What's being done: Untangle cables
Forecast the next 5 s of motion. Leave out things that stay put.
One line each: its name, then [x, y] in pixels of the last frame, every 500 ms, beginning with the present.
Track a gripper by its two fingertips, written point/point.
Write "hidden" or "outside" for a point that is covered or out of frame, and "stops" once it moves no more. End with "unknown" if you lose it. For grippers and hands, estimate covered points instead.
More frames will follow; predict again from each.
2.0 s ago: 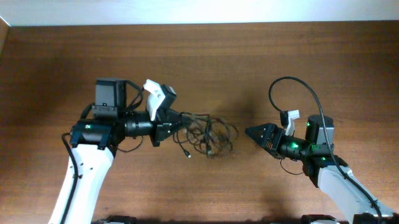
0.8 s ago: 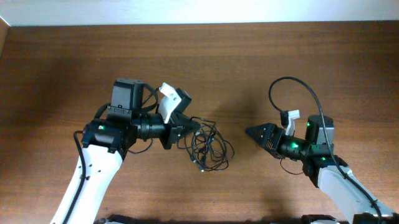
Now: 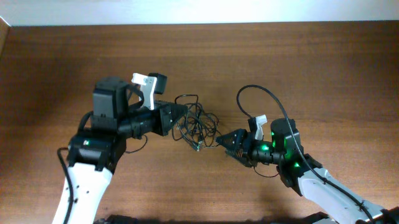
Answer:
tangled black cables: [196, 124] [199, 127] [138, 116] [132, 129] [165, 115] [174, 118] [187, 121] [192, 126] [203, 129] [185, 127] [190, 134]
robot's left gripper: [186, 108]/[186, 108] [183, 106]/[183, 106] [93, 98]/[93, 98] [74, 123]/[74, 123] [144, 96]/[144, 96] [153, 99]/[153, 99] [175, 106]/[175, 106] [175, 106]/[175, 106] [169, 120]/[186, 116] [138, 126]/[153, 120] [193, 116]/[193, 116]
robot's right gripper: [217, 140]/[225, 150] [238, 147]/[238, 147] [321, 137]/[322, 138] [343, 151]/[343, 152] [272, 129]/[288, 136] [208, 139]/[216, 123] [189, 144]/[195, 132] [187, 136]/[187, 136] [198, 123]/[198, 123] [241, 90]/[241, 90] [260, 108]/[265, 112]

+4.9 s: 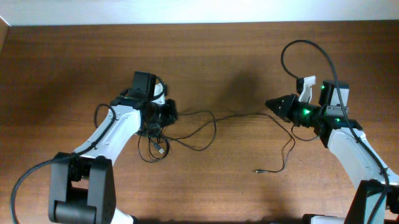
tangled black cables: [190, 134] [190, 134] [187, 133] [184, 132] [184, 132] [186, 124] [190, 120] [197, 124] [202, 125] [206, 126] [206, 125]
robot's left gripper: [176, 117]/[176, 117] [210, 108]/[210, 108] [194, 97]/[194, 97] [129, 131]/[145, 120] [139, 126]/[144, 122] [150, 97]/[150, 97] [163, 105]/[163, 105] [177, 111]/[177, 111] [168, 110]/[168, 110] [187, 110]/[187, 110] [181, 111]/[181, 111]
robot's right gripper: [266, 103]/[266, 103] [230, 134]/[244, 141] [224, 137]/[242, 144] [220, 140]/[241, 145] [220, 140]/[241, 145] [212, 142]/[228, 144] [175, 143]/[189, 141] [210, 123]/[210, 123] [204, 125]/[220, 124] [213, 120]/[223, 121] [205, 113]/[220, 127]

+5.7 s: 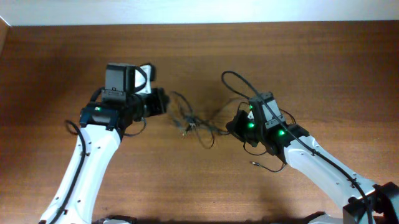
tangled black cables: [207, 124] [203, 125] [200, 127] [196, 128] [197, 127] [198, 126] [198, 127] [197, 129] [197, 130] [198, 126] [199, 125]
robot's left gripper: [168, 99]/[168, 99] [145, 119]/[145, 119] [135, 128]/[135, 128] [140, 128]/[145, 126] [158, 115]/[179, 103] [134, 89]/[155, 67] [171, 116]/[183, 100] [168, 105]/[168, 105] [173, 98]/[173, 98] [179, 99]/[179, 99] [182, 105]/[182, 105]
robot's right gripper: [227, 126]/[227, 126] [210, 123]/[210, 123] [242, 137]/[245, 138] [225, 116]/[242, 121] [216, 129]/[238, 136] [225, 132]/[247, 140] [227, 134]/[250, 141] [221, 136]/[243, 142] [191, 129]/[199, 134] [184, 117]/[190, 137] [192, 111]/[195, 131]

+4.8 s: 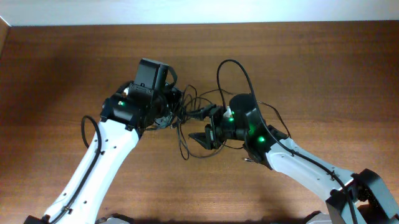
tangled black cables: [198, 123] [200, 127] [199, 129] [209, 149] [209, 148] [214, 143] [217, 139] [218, 137] [214, 136] [214, 131] [212, 128]
robot's left gripper: [180, 102]/[180, 102] [181, 104]/[181, 104] [111, 113]/[112, 109] [141, 131]/[157, 104] [159, 144]/[184, 123] [190, 144]/[192, 135] [188, 132]/[188, 132] [188, 133]/[188, 133] [180, 127]/[180, 127] [183, 115]/[183, 115] [160, 100]/[160, 100]
robot's right gripper: [186, 115]/[189, 134] [197, 126]/[198, 126] [210, 129]/[211, 129] [206, 134]/[206, 134] [208, 129]/[208, 129] [210, 133]/[210, 133] [209, 148]/[225, 149] [202, 141]/[208, 145] [205, 152]/[205, 152] [222, 153]/[223, 153] [256, 143]/[258, 143]

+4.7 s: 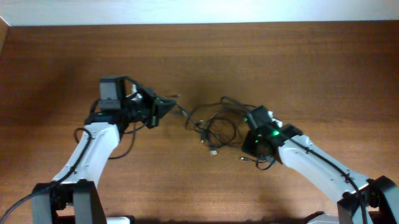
tangled black cables: [216, 128] [209, 128] [207, 131] [206, 135] [204, 136] [201, 128] [198, 119] [208, 121] [209, 120] [218, 114] [218, 113]
robot's left gripper: [176, 103]/[176, 103] [161, 109]/[161, 109] [162, 112]/[162, 112] [149, 142]/[149, 142] [155, 144]/[155, 144] [148, 144]/[148, 144] [83, 92]/[84, 91] [59, 92]/[62, 87] [122, 86]/[145, 75] [197, 88]/[219, 100] [244, 103]/[256, 116]
robot's right gripper: [252, 150]/[252, 150] [220, 132]/[237, 135] [201, 138]/[218, 137] [207, 137]/[231, 140] [202, 141]/[213, 141] [256, 133]/[256, 133] [273, 125]/[273, 125] [327, 112]/[327, 112] [282, 86]/[282, 86] [282, 45]/[282, 45] [286, 39]/[286, 39]

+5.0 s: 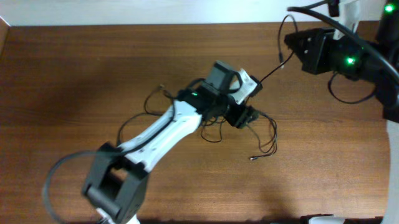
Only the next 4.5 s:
tangled black cables: [218, 113] [213, 120] [207, 127] [203, 133] [205, 135] [217, 138] [228, 148] [226, 148] [226, 139] [227, 127]
robot's left gripper: [244, 103]/[256, 116] [210, 109]/[225, 116] [179, 76]/[208, 96] [159, 108]/[183, 129] [184, 121]/[201, 145] [190, 98]/[207, 117] [151, 83]/[178, 76] [114, 89]/[134, 66] [117, 97]/[138, 76] [143, 102]/[158, 88]
robot's right gripper: [286, 39]/[286, 39] [354, 25]/[354, 25] [339, 64]/[339, 64] [320, 48]/[320, 48] [293, 55]/[305, 58] [275, 71]/[295, 75] [240, 87]/[262, 88] [203, 118]/[217, 113] [193, 101]/[193, 101] [193, 86]/[193, 86]

